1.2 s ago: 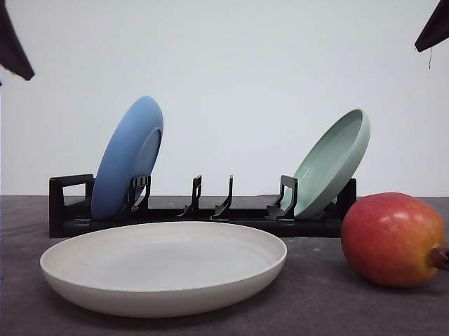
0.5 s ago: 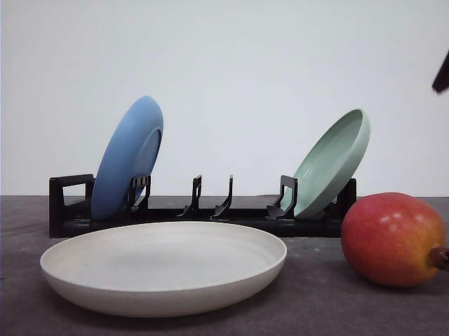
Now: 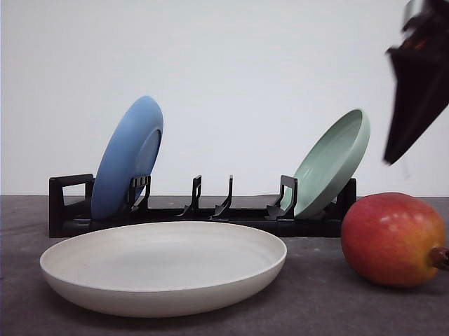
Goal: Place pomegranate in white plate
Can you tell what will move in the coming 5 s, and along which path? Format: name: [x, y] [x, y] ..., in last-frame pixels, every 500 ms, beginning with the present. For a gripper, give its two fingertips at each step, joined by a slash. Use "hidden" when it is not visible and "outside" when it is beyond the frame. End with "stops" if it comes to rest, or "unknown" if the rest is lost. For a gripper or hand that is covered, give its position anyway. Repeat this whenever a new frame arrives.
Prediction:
red pomegranate: [394, 239] [390, 240] [321, 227] [246, 213] [196, 212] [187, 222] [185, 223] [184, 229] stops
robot's right gripper: [389, 163]/[447, 190] [342, 249]/[397, 266] [355, 252]/[400, 264] [230, 203]/[268, 214] [146, 243]/[189, 246] [139, 251]/[185, 253] [131, 251]/[189, 253] [128, 191]/[188, 200] [214, 139]/[258, 157] [367, 118]/[408, 137] [400, 106]/[442, 123]

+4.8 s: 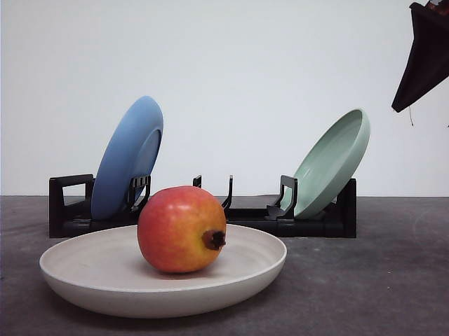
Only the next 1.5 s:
robot's right gripper: [398, 108]/[442, 126] [421, 115]/[422, 115] stops

